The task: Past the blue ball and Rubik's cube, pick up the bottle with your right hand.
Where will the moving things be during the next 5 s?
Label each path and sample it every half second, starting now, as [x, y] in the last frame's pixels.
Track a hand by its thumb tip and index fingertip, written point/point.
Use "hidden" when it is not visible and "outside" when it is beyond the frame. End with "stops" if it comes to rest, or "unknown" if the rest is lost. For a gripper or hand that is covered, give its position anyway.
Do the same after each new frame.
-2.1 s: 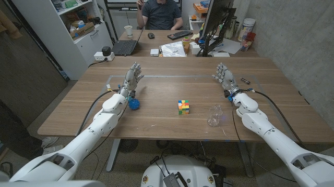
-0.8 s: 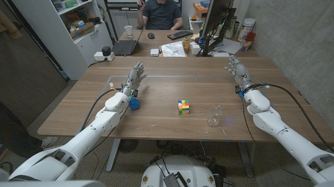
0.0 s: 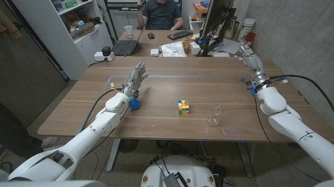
left robot hand: [148, 75]/[141, 62] [150, 75]/[143, 61] [152, 75]/[144, 61] [155, 74]/[148, 60] [158, 72]/[151, 59] [159, 72]/[153, 58] [160, 71]/[154, 57] [160, 70]/[155, 56] [161, 70]/[156, 56] stops
right robot hand: [235, 56]/[241, 43] [240, 49]/[250, 36] [253, 45]/[259, 30] [255, 46]/[263, 29] [255, 48]/[266, 27] [244, 54]/[255, 30] [234, 60]/[243, 36] [227, 66]/[234, 44] [220, 74]/[223, 52] [215, 82]/[216, 61] [214, 89]/[212, 71]

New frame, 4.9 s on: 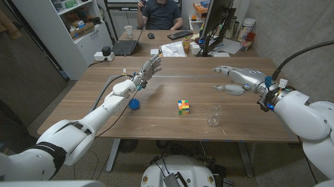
left robot hand: [162, 69]/[157, 55] [163, 68]/[159, 54] [164, 69]/[160, 54] [165, 69]/[161, 55] [166, 70]/[162, 56] [166, 71]/[163, 56] [166, 71]/[164, 57] [166, 71]/[163, 57] [165, 71]/[162, 57] stops
right robot hand: [214, 88]/[213, 70] [212, 94]/[209, 77] [212, 100]/[208, 84] [213, 106]/[206, 91] [213, 112]/[205, 97] [213, 117]/[204, 102] [212, 119]/[199, 106] [210, 119]/[200, 113] [210, 119]/[202, 116] [211, 119]/[203, 116] [213, 115]/[205, 112]

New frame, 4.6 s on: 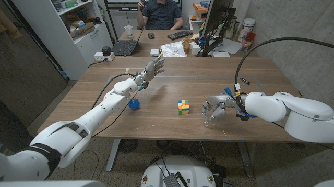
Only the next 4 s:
clear plastic bottle: [211, 116] [213, 111] [216, 105] [218, 99] [219, 91] [222, 81] [225, 75] [228, 70] [230, 66]
right robot hand: [211, 119]/[204, 116] [213, 114]/[206, 111] [215, 109]/[208, 105] [217, 103]/[210, 100] [218, 97]/[211, 93] [218, 88]/[213, 83] [221, 82]/[216, 78] [223, 76]/[218, 73] [225, 72]/[220, 70]

